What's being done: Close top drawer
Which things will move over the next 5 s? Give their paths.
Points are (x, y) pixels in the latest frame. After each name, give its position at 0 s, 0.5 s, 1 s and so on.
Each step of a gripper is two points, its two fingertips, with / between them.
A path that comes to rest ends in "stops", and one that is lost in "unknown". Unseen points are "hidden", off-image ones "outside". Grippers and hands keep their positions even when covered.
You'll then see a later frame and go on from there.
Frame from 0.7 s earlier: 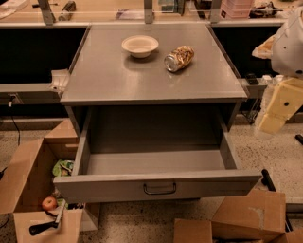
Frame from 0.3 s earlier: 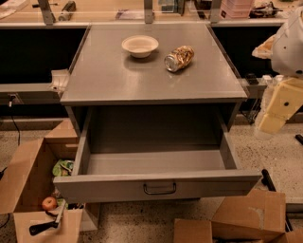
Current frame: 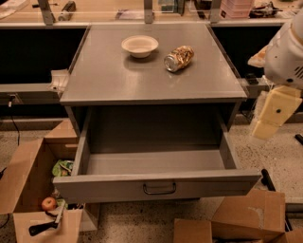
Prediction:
gray top drawer: (156, 153) (156, 153) (156, 153) (156, 153) (156, 153) (156, 153) (156, 146) (155, 139) (155, 138) (155, 135) (155, 129)
white gripper with yellow fingers: (257, 142)/(253, 134) (240, 177)/(236, 169) (233, 194)/(229, 187) (232, 203)/(227, 197) (230, 212)/(225, 206) (220, 206)/(215, 201) (213, 198)/(208, 193) (209, 192)/(205, 187) (206, 183)/(202, 177) (202, 171)/(198, 165) (199, 161)/(196, 156)

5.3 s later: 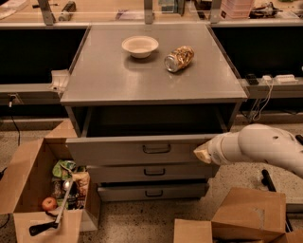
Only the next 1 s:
gray top drawer: (154, 126) (154, 121) (153, 116)
white gripper with yellow fingers: (198, 156)/(195, 151) (195, 148)/(192, 143) (192, 140)/(188, 135)

